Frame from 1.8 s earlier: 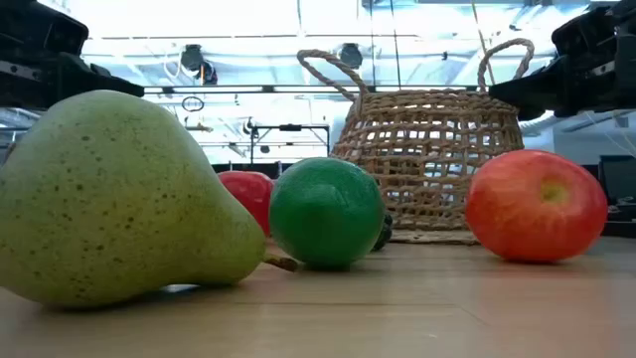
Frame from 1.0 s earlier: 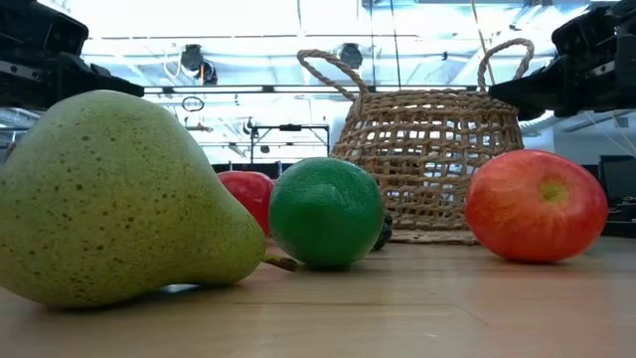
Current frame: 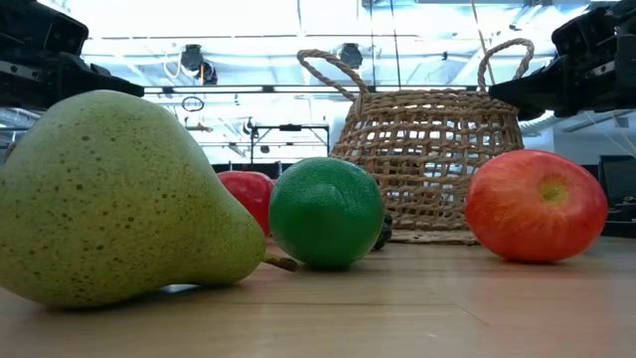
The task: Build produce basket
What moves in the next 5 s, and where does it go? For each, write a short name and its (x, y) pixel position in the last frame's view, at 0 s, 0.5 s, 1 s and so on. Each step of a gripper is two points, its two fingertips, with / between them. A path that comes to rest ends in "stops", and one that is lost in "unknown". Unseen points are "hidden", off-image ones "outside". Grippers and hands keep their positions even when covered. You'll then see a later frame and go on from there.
robot's left gripper: (142, 93)/(140, 92) (142, 93)/(140, 92) (142, 93)/(140, 93) (142, 93)/(140, 93) (142, 93)/(140, 93) (142, 93)/(140, 92) (142, 93)/(140, 93) (139, 37)/(138, 36) outside outside outside
robot's right gripper: (494, 104)/(494, 104) (494, 103)/(494, 103) (494, 104)/(494, 104) (494, 103)/(494, 103) (494, 104)/(494, 104) (493, 51)/(493, 51) outside outside outside outside outside

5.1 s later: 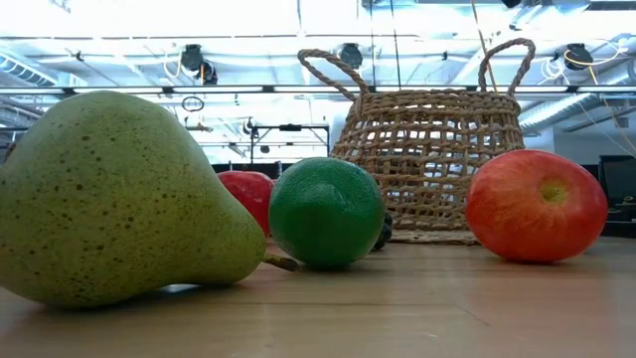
red-yellow apple: (537, 206) (537, 206) (537, 206) (537, 206) (537, 206) (529, 207) (521, 204) hidden hidden hidden hidden
robot's right gripper: outside outside/(524, 3) (572, 58)/(517, 77) (597, 129)/(493, 116) (588, 192)/(483, 153) (590, 216)/(476, 170) (583, 215)/(472, 178) outside outside outside outside

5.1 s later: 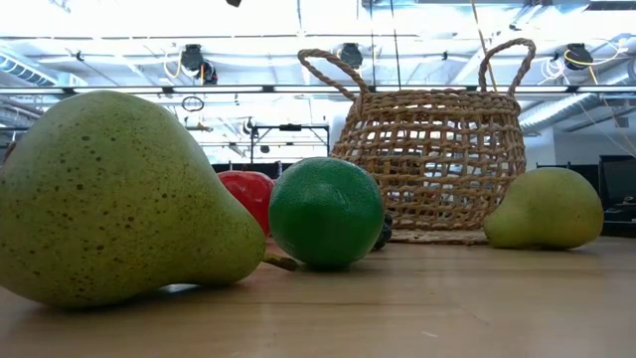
red-yellow apple: hidden (406, 30) (406, 50) (406, 84) (407, 115) (412, 129) (428, 145) (436, 158) (437, 160) (454, 194) (438, 201)
robot's right gripper: outside outside/(410, 11) (410, 42)/(410, 43) (407, 77)/(410, 78) (407, 109)/(412, 113) (409, 116)/(417, 122) (427, 140)/(428, 141) (436, 149)/(438, 150) (437, 149)/(439, 150) (439, 149)/(442, 150) (420, 72)/(424, 87)

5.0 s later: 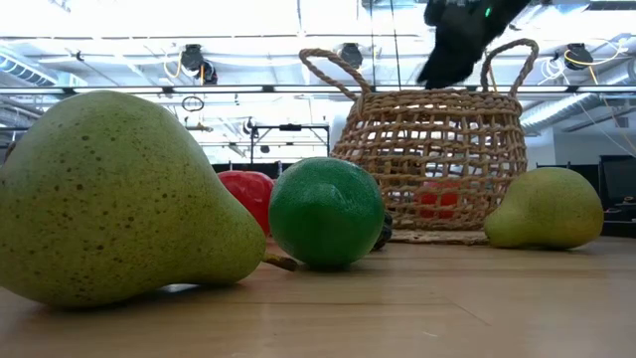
robot's left gripper: outside outside (265, 29)/(259, 12) (262, 116)/(258, 111) (252, 156)/(247, 156) (255, 169)/(247, 169) (251, 172)/(240, 171) (246, 144)/(240, 141) (250, 161)/(243, 156) (245, 169)/(237, 165) (249, 172)/(241, 169)
robot's right gripper: (420, 72)/(424, 87) outside/(447, 17) outside/(450, 4) outside outside stops

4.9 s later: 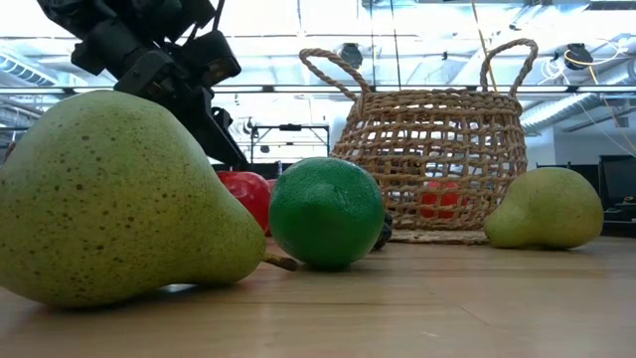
dark red apple: (235, 207) (234, 208) (237, 194) (240, 180) (246, 150) (257, 98) (266, 52) (265, 38) (270, 18) (281, 15) (291, 0)
robot's left gripper: (247, 168)/(240, 165) (244, 177)/(238, 175) (245, 173)/(244, 172) (249, 166)/(248, 166) (257, 102)/(257, 102) (267, 28)/(267, 28) (267, 6)/(267, 6) outside outside outside outside

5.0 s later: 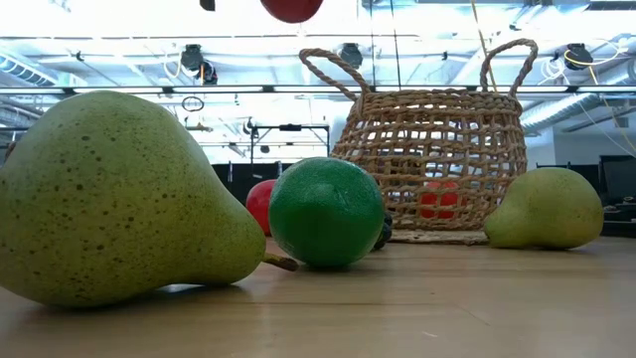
dark red apple: (291, 0) (322, 0) (353, 0) (396, 21) (404, 62) (407, 70) (410, 70) (400, 110) (396, 119) (391, 159) (386, 198)
robot's left gripper: outside outside outside outside (402, 48)/(402, 48) outside (410, 45)/(410, 45) (401, 85)/(401, 85) (396, 93)/(397, 93) (394, 93)/(398, 94) (403, 63)/(408, 63)

